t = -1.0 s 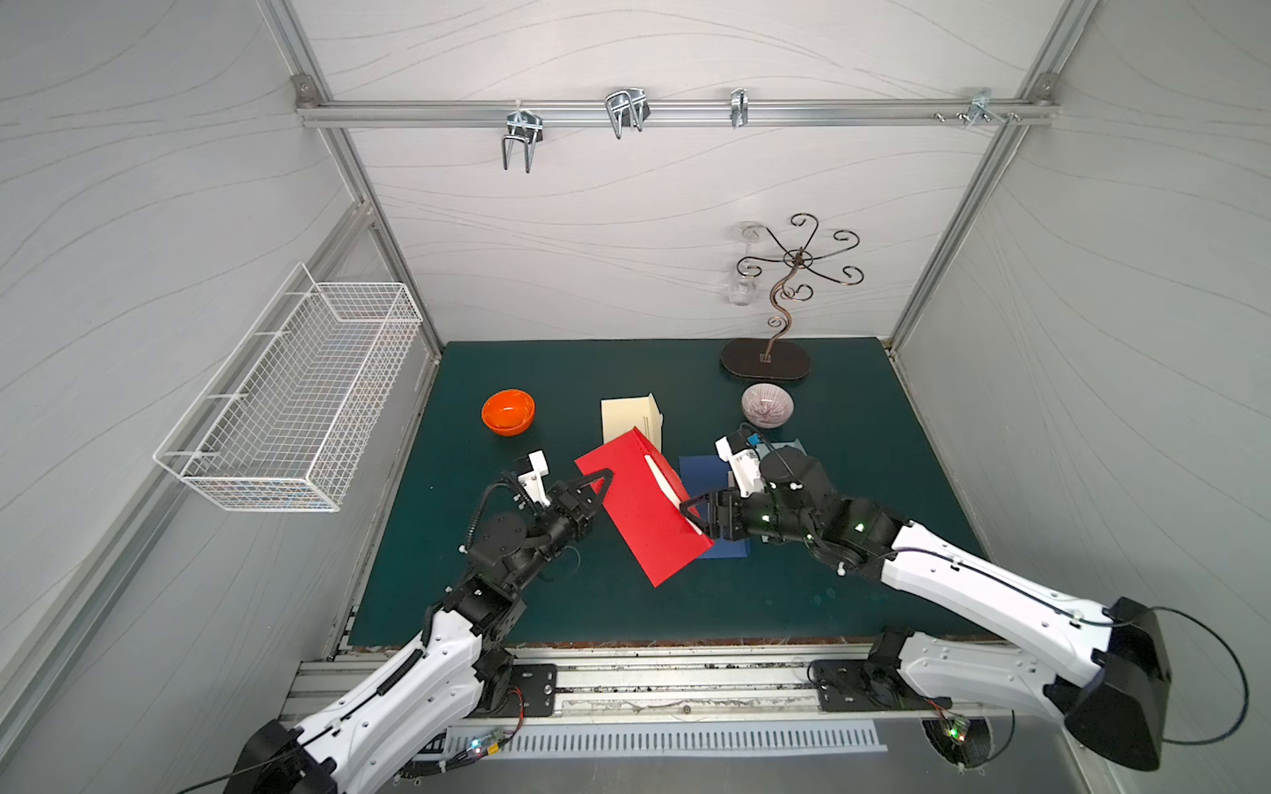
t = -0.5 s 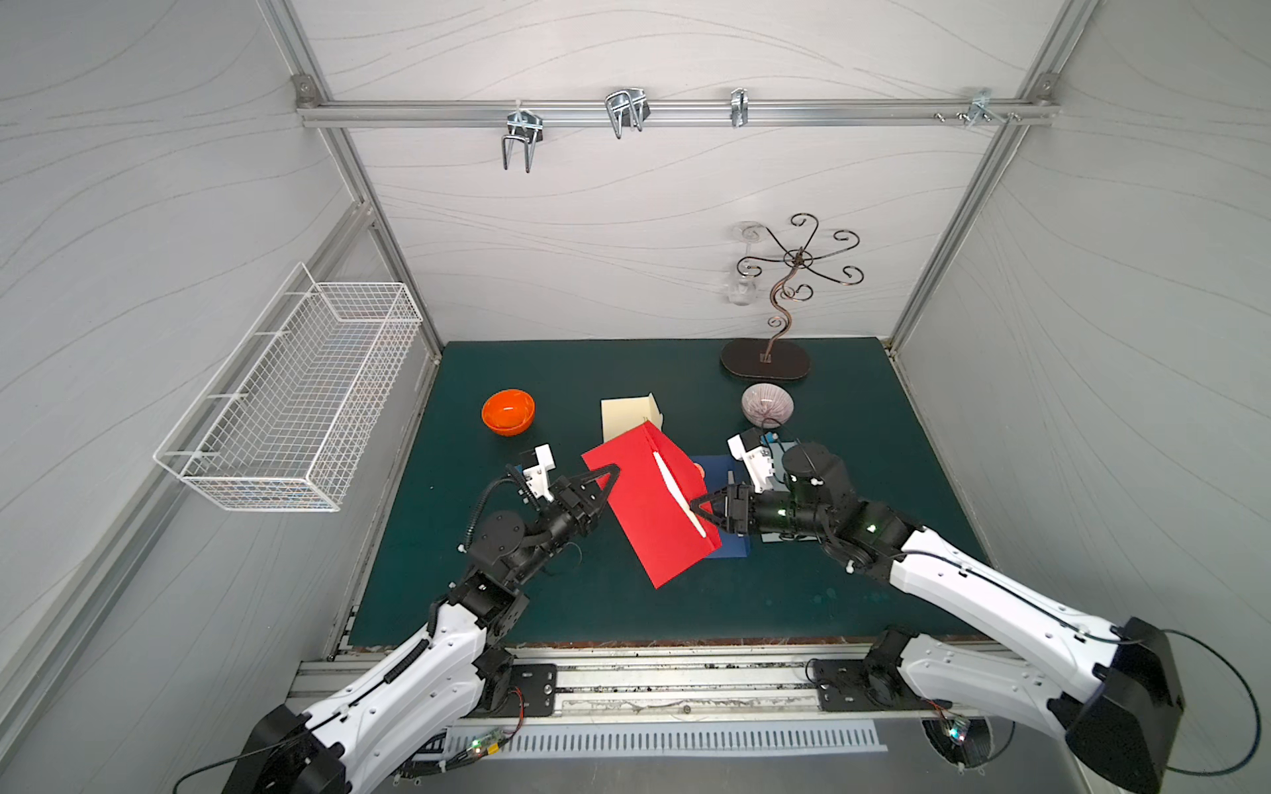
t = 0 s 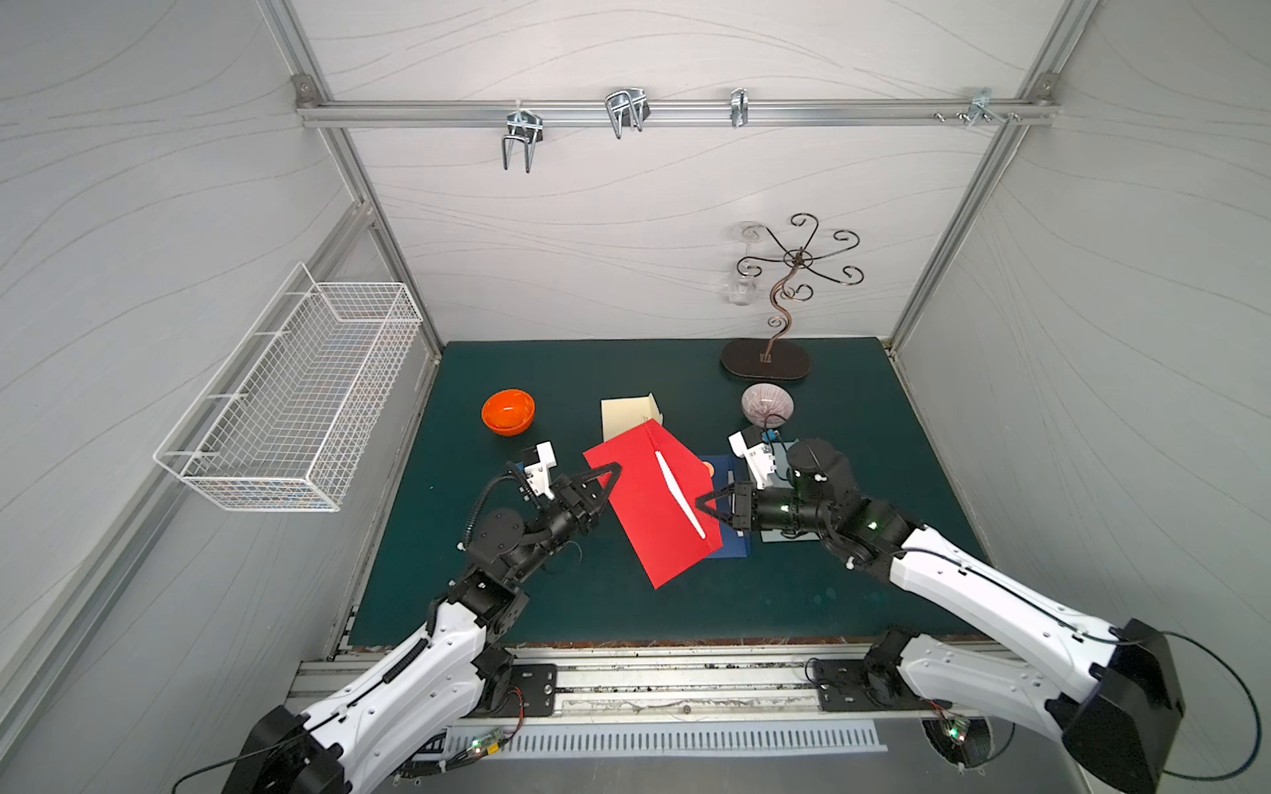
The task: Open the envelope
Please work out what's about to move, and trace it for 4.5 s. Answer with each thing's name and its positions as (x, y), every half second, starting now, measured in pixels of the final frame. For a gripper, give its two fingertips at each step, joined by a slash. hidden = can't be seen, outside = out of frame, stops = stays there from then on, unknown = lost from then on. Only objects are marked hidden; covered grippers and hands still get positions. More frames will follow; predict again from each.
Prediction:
red envelope: (655, 500) (667, 494) (650, 540) (645, 544) stops
robot's left gripper: (618, 466)/(618, 466) (610, 483)/(614, 473) (534, 510)/(553, 489) (534, 520)/(554, 500) (541, 520)/(564, 501) (512, 479)/(561, 460) (467, 466)/(516, 453) stops
robot's right gripper: (696, 503)/(699, 504) (702, 505)/(702, 505) (678, 542)/(678, 542) (672, 554)/(673, 554) (665, 554)/(685, 560) (758, 461)/(811, 470) (836, 465)/(888, 478) (821, 460)/(869, 466) (808, 450)/(856, 453) (814, 446)/(861, 452)

